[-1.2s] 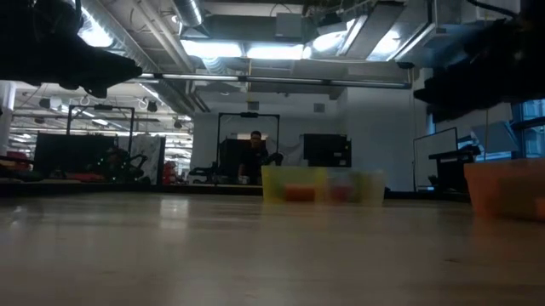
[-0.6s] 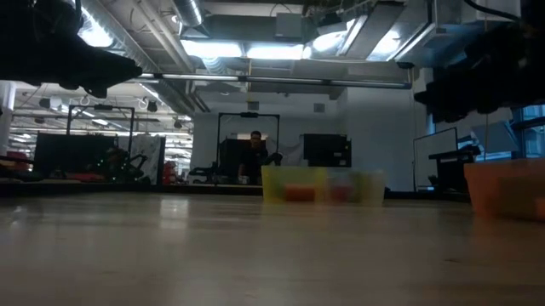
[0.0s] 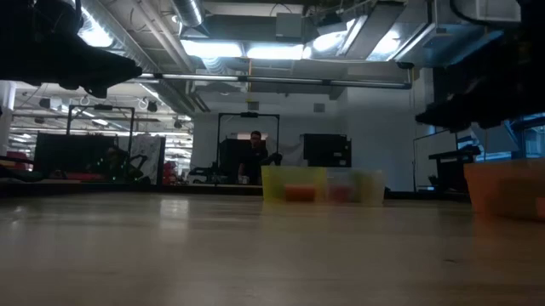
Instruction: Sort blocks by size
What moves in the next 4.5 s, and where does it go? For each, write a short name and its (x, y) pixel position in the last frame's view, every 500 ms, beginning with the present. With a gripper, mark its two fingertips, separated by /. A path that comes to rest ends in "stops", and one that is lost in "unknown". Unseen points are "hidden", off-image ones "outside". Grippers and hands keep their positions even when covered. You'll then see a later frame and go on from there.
robot's right gripper: (425, 113)/(416, 118) (425, 123)/(417, 129) (425, 117)/(417, 123) (428, 80)/(419, 88) (428, 84)/(420, 93) stops

